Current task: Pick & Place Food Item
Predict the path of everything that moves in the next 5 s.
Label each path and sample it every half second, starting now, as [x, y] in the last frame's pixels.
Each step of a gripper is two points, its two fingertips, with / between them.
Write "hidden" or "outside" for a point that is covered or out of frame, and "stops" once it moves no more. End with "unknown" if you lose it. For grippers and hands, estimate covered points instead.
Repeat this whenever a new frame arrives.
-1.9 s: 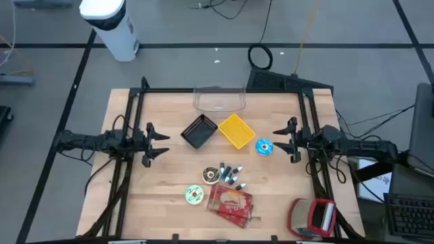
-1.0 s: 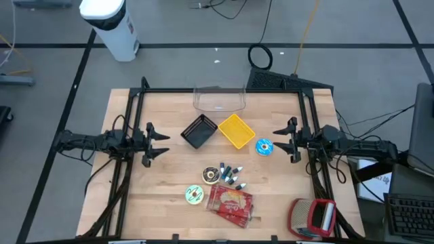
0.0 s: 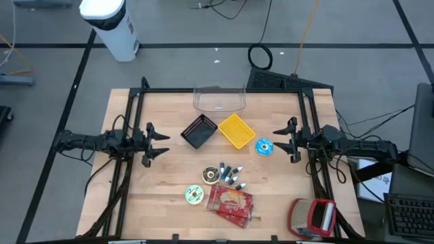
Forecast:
robot's right gripper: [273, 144]/[272, 135] [273, 144]/[272, 135] [273, 144]/[272, 135] [273, 144]/[272, 135] [273, 144]/[272, 135] [273, 144]/[272, 135] [273, 144]/[272, 135] [273, 144]/[272, 135] [273, 144]/[272, 135] [278, 139]/[277, 131] [285, 135]/[281, 129]

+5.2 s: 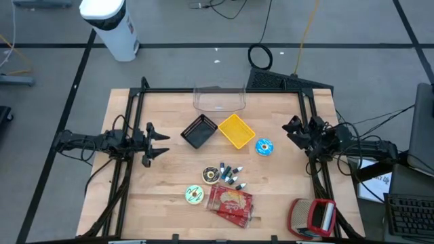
blue frosted donut: [264, 147] [264, 147] [264, 147] [264, 147] [263, 148] [256, 150] [236, 132] [231, 127] stops
robot's right gripper: [284, 137]/[280, 129] [269, 135]/[269, 128] [265, 143]/[271, 135] [265, 147]/[272, 139] [267, 146]/[269, 143] [257, 146]/[258, 145] [237, 125]/[237, 125] [234, 125]/[235, 124] [235, 126]/[236, 125] [233, 127]/[237, 122] [232, 122]/[235, 115]

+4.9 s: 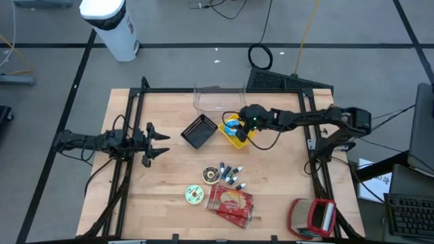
chocolate frosted donut: [211, 176] [211, 176] [211, 176] [211, 176] [211, 175] [210, 167] [227, 135] [235, 126] [234, 127] [228, 146] [239, 161]
robot's right gripper: [233, 124]/[237, 118] [219, 159]/[219, 149] [211, 176]/[211, 163] [211, 172]/[213, 161] [212, 170]/[213, 166] [211, 163]/[211, 162] [230, 124]/[231, 124] [238, 121]/[239, 121] [236, 122]/[237, 122] [228, 141]/[228, 141] [240, 154]/[239, 153]

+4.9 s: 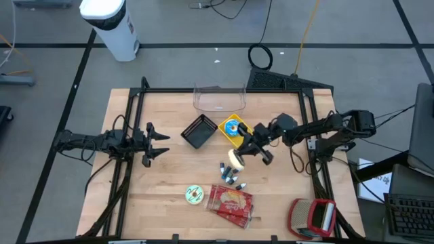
chocolate frosted donut: [237, 160] [253, 169] [246, 153] [239, 137] [235, 123] [234, 127] stops
robot's right gripper: [237, 153]/[236, 152] [252, 162]/[252, 161] [240, 161]/[240, 161] [232, 130]/[232, 129] [239, 118]/[239, 117] [237, 125]/[237, 124] [235, 127]/[236, 126] [236, 122]/[236, 121] [236, 123]/[237, 121] [233, 123]/[237, 115] [231, 139]/[233, 128]

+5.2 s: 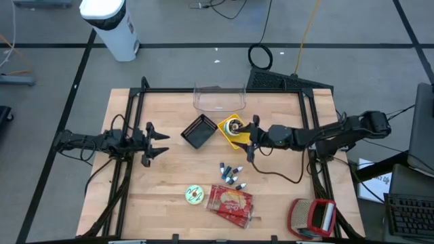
mint green frosted donut: [195, 195] [195, 195] [195, 195] [195, 195] [194, 189] [198, 166] [209, 136] [213, 129] [217, 128] [224, 130] [230, 132]
robot's left gripper: [170, 137]/[169, 148] [171, 147]/[168, 155] [184, 177]/[183, 187] [196, 184]/[196, 195] [194, 182]/[193, 191] [200, 157]/[200, 159] [213, 130]/[214, 131] [213, 122]/[214, 123] [215, 125]/[215, 126] [215, 125]/[216, 126] [211, 125]/[214, 137]
robot's right gripper: [231, 141]/[233, 130] [231, 142]/[233, 131] [231, 141]/[233, 131] [231, 142]/[233, 132] [231, 142]/[233, 133] [231, 142]/[233, 133] [225, 137]/[229, 127] [217, 135]/[221, 124] [216, 131]/[220, 122] [217, 131]/[218, 128] [219, 134]/[219, 133]

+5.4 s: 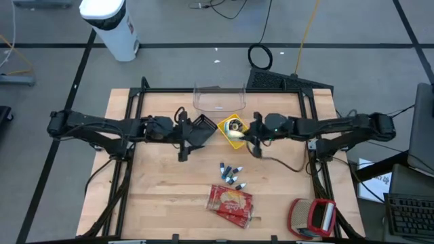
mint green frosted donut: [235, 134] [240, 134] [239, 135] [240, 138] [240, 139] stops
robot's right gripper: [239, 136]/[239, 136] [243, 136]/[243, 135] [241, 135]/[241, 135] [241, 135]/[241, 133] [241, 134]/[242, 127] [241, 131]/[242, 124] [241, 142]/[239, 135] [237, 169]/[237, 160] [238, 172]/[238, 165] [238, 173]/[237, 167] [237, 172]/[237, 170]

